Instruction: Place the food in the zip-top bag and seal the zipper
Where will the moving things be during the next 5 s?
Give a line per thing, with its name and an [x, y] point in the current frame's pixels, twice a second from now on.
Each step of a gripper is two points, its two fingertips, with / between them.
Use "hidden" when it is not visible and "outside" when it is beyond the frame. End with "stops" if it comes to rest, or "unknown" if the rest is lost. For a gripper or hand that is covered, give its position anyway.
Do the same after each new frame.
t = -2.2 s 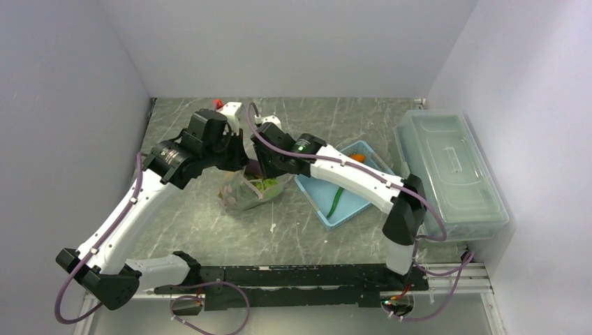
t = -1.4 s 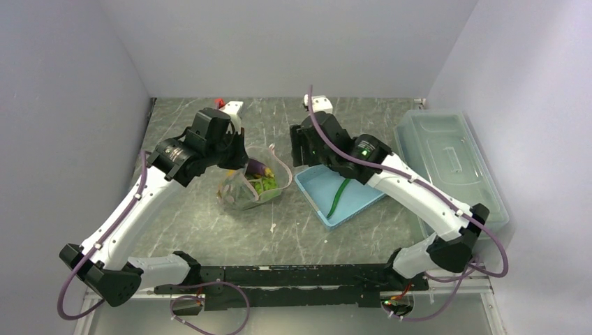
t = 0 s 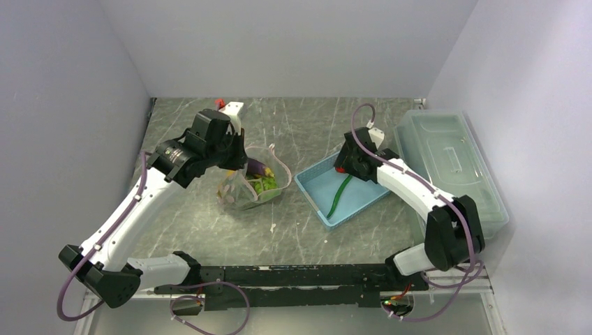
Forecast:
orange-red mango: [351, 163] [351, 164] [352, 164] [353, 164] [353, 164] [353, 164] [352, 164] [353, 160] [352, 153] [338, 146] [309, 136]
robot's right gripper: [340, 164]/[356, 172] [346, 163]/[360, 173] [350, 159]/[363, 169] [350, 156]/[363, 167] [353, 152]/[366, 165] [353, 150]/[366, 163] [351, 156]/[363, 167] [354, 156]/[362, 164] [356, 145]/[364, 152] [339, 138]/[348, 142] [306, 129]/[316, 128]

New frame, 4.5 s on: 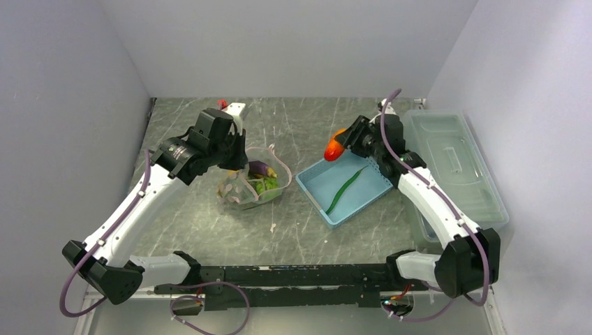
orange-red mango: [337, 145] [306, 135] [282, 144] [262, 166] [257, 178] [246, 183] [244, 183] [242, 185] [240, 188] stops
robot's right gripper: [337, 138]/[346, 142] [305, 130]/[315, 128] [280, 139]/[289, 132] [259, 167]/[268, 157] [254, 181]/[262, 171] [237, 176]/[246, 168] [239, 178]/[250, 174] [238, 175]/[258, 167] [269, 160]/[291, 151] [321, 153]/[343, 151] [343, 165]/[361, 167]

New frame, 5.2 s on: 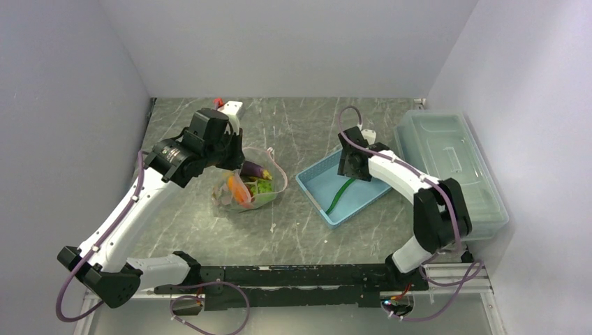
long green chili pepper: [342, 191] [342, 191] [342, 191] [343, 190] [345, 186] [350, 174] [342, 162] [330, 135] [300, 138] [275, 146] [271, 164]
robot's right gripper: [346, 174]/[362, 177] [353, 174]/[366, 180] [356, 172]/[363, 176] [359, 174]/[360, 175] [361, 166]/[361, 166] [370, 148]/[370, 148] [361, 127]/[362, 128] [348, 102]/[348, 103] [315, 99]/[315, 99] [278, 117]/[278, 117] [265, 143]/[265, 143]

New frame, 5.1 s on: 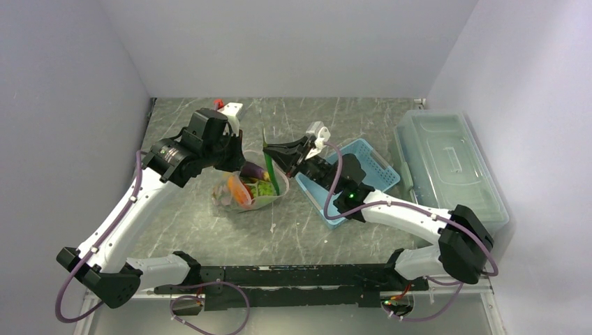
long green chili pepper: [270, 169] [267, 177] [263, 180] [262, 186] [259, 194] [262, 193] [256, 192] [254, 198] [258, 206] stops
robot's right gripper: [264, 147]/[265, 146] [265, 153]/[265, 153] [264, 156]/[264, 156] [263, 165]/[263, 165] [261, 181]/[263, 180] [266, 176]/[266, 176] [260, 175]/[260, 175] [256, 184]/[258, 182] [262, 189]/[274, 181] [276, 183]/[291, 173] [285, 179]/[296, 170]

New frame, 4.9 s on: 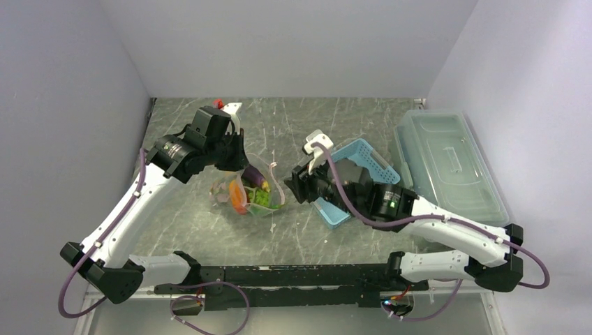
long green chili pepper: [260, 208] [261, 207] [260, 207] [260, 207] [256, 206] [254, 199] [251, 198] [258, 197] [264, 197] [264, 185] [259, 177]
robot's right gripper: [285, 179]/[297, 170] [276, 199]/[283, 191] [278, 206]/[285, 200] [282, 204]/[283, 204] [273, 198]/[273, 198] [271, 202]/[271, 202] [266, 195]/[266, 195] [274, 189]/[274, 189] [286, 182]/[286, 182] [292, 177]/[292, 177] [283, 170]/[283, 170]

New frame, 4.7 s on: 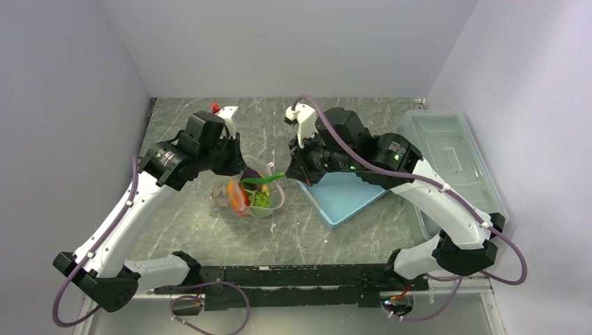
clear zip-top bag: [247, 188] [247, 188] [247, 188] [248, 189] [248, 191] [249, 191] [253, 194] [259, 205] [259, 220] [261, 225] [261, 226]
orange-red mango: [238, 198] [238, 198] [238, 198] [239, 198] [240, 198] [239, 198] [242, 203] [247, 213] [247, 223] stops
long green chili pepper: [264, 180] [254, 176] [248, 179] [249, 186] [251, 190] [251, 191] [254, 194] [258, 204] [259, 214] stops
purple eggplant: [252, 180] [252, 181] [253, 182] [253, 182] [253, 181] [253, 181] [257, 184] [264, 195] [267, 208] [270, 213] [271, 214]
green grapes: [261, 200] [261, 200] [261, 200] [261, 197] [262, 195] [261, 197] [264, 203] [269, 219] [267, 235] [267, 240] [267, 241]
robot's left gripper: [246, 167]/[246, 167] [246, 167]/[246, 167] [247, 167]/[247, 167] [248, 168]/[248, 168] [247, 168]/[247, 168] [246, 168]/[246, 168] [250, 174]/[250, 174] [254, 186]/[254, 186] [256, 202]/[256, 202] [257, 205]/[257, 205] [259, 205]/[259, 205]
robot's right gripper: [288, 172]/[288, 172] [272, 168]/[272, 168] [252, 169]/[252, 169] [249, 175]/[249, 175] [246, 174]/[251, 172] [255, 165]/[269, 157] [280, 172]/[295, 155] [300, 187]/[307, 163] [303, 213]/[301, 187] [288, 218]/[285, 195] [281, 216]/[280, 205]

